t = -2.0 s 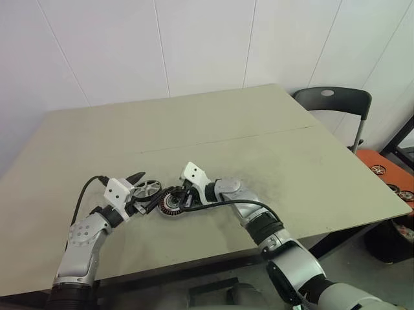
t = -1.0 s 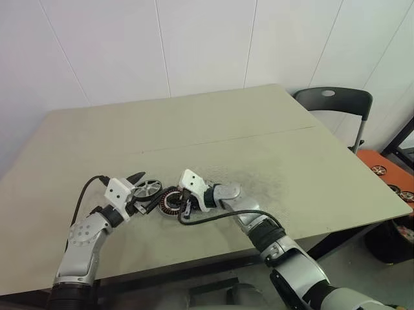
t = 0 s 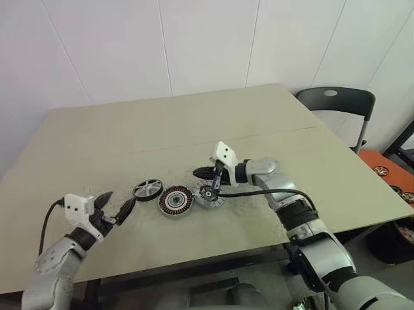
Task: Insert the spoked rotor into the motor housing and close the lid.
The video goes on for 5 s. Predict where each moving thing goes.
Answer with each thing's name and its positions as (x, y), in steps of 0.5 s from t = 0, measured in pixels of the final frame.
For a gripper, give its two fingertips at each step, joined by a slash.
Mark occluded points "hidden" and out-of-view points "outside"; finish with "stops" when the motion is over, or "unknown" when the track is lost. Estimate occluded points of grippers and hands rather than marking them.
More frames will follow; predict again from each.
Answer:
spoked rotor: (148, 190) (148, 190) (158, 185) (160, 183) (175, 188) (185, 191) (185, 193) (179, 194) (184, 198) stops
round motor housing with copper coils: (176, 202) (176, 202) (184, 198) (186, 198) (185, 199) (185, 200) (185, 200) (182, 199) (184, 200) stops
round gray motor lid: (209, 194) (209, 194) (217, 192) (219, 192) (218, 193) (218, 194) (217, 194) (213, 195) (217, 198) stops
left gripper: (113, 192)/(136, 198) (138, 198)/(153, 195) (156, 180)/(156, 185) (150, 183)/(151, 187) (164, 187)/(165, 190) (174, 189)/(174, 193) (174, 190)/(174, 194) (173, 187)/(172, 191) (168, 186)/(167, 190) (187, 179)/(185, 183) (189, 191)/(187, 194)
right gripper: (193, 172)/(193, 174) (200, 170)/(201, 172) (200, 171)/(201, 173) (202, 170)/(203, 172) (212, 172)/(212, 174) (216, 173)/(216, 175) (216, 173)/(217, 176) (216, 173)/(216, 175) (214, 173)/(215, 175) (212, 176)/(212, 178) (211, 178)/(212, 180)

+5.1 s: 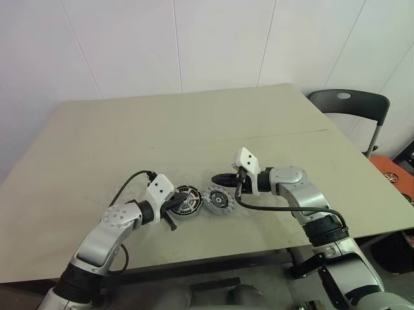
round gray motor lid: (219, 200) (218, 200) (218, 197) (218, 194) (217, 192) (211, 186) (206, 177) (197, 174) (201, 180) (197, 197) (195, 204)
left gripper: (188, 194)/(186, 198) (185, 183)/(183, 186) (180, 188)/(178, 191) (174, 194)/(173, 197) (170, 196)/(169, 200) (171, 194)/(169, 197) (167, 195)/(166, 198) (164, 195)/(163, 198) (164, 192)/(162, 195) (164, 189)/(162, 192) (165, 187)/(164, 190)
right gripper: (211, 178)/(212, 180) (207, 179)/(208, 181) (208, 187)/(210, 190) (210, 196)/(212, 199) (212, 198)/(214, 202) (218, 185)/(219, 190) (216, 175)/(217, 179) (208, 169)/(206, 173) (207, 167)/(204, 174) (213, 156)/(207, 165) (205, 166)/(199, 185)

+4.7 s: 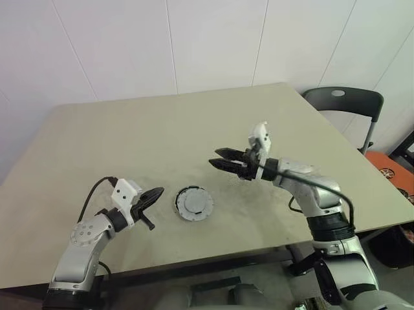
left gripper: (164, 188)/(162, 191) (166, 187)/(165, 190) (166, 193)/(165, 196) (166, 201)/(165, 204) (161, 210)/(160, 213) (159, 211)/(158, 214) (159, 210)/(158, 213) (159, 210)/(158, 213) (160, 209)/(159, 212) (160, 209)/(159, 212) (174, 198)/(172, 201)
right gripper: (215, 151)/(208, 161) (199, 176)/(193, 201) (196, 183)/(192, 209) (195, 189)/(191, 215) (191, 188)/(188, 211) (190, 185)/(185, 207) stops

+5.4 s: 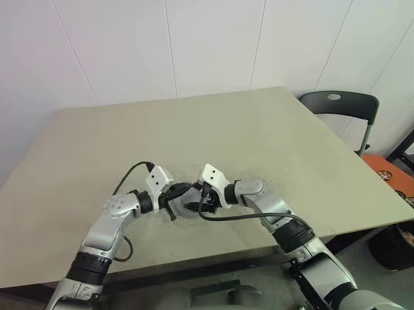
round motor housing with copper coils: (191, 203) (192, 203) (194, 203) (193, 203) (189, 204) (184, 204) (179, 201) (180, 192) (186, 164) (184, 165) (179, 172)
round gray motor lid: (191, 199) (192, 199) (194, 200) (193, 200) (189, 201) (184, 200) (179, 198) (180, 189) (186, 160) (184, 161) (179, 168)
left gripper: (191, 184)/(190, 187) (190, 192)/(188, 195) (191, 193)/(190, 196) (191, 194)/(190, 197) (188, 196)/(186, 199) (169, 198)/(168, 201) (162, 203)/(161, 207) (162, 184)/(160, 187) (157, 181)/(160, 182) (168, 167)/(171, 173) (180, 158)/(180, 167)
right gripper: (191, 185)/(184, 206) (192, 185)/(185, 205) (199, 183)/(189, 202) (210, 201)/(210, 203) (190, 197)/(192, 200) (187, 199)/(196, 203) (184, 202)/(195, 208) (186, 194)/(195, 201) (189, 166)/(196, 176) (187, 168)/(194, 178) (183, 174)/(191, 185)

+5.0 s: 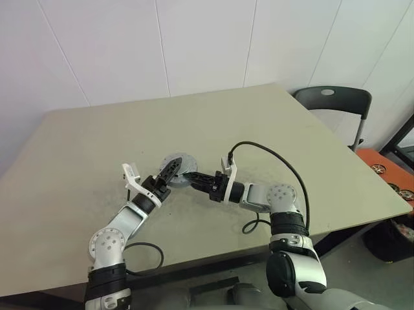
round motor housing with copper coils: (179, 172) (180, 170) (181, 169) (182, 169) (167, 163) (136, 168) (105, 180) (99, 184) (96, 187) stops
round gray motor lid: (179, 168) (180, 166) (181, 166) (182, 164) (167, 159) (136, 165) (105, 176) (99, 181) (95, 184) stops
left gripper: (180, 158)/(180, 167) (178, 156)/(178, 166) (177, 154)/(177, 165) (178, 154)/(177, 164) (162, 150)/(163, 161) (130, 156)/(131, 166) (102, 168)/(102, 178) (99, 169)/(102, 182) (90, 175)/(101, 186) (81, 170)/(102, 175) (83, 152)/(114, 148)
right gripper: (183, 174)/(191, 185) (183, 172)/(190, 184) (183, 170)/(191, 184) (184, 169)/(191, 182) (183, 167)/(188, 178) (183, 168)/(187, 178) (182, 169)/(186, 178) (182, 169)/(186, 178) (181, 170)/(185, 179) (185, 167)/(189, 173) (193, 161)/(196, 165)

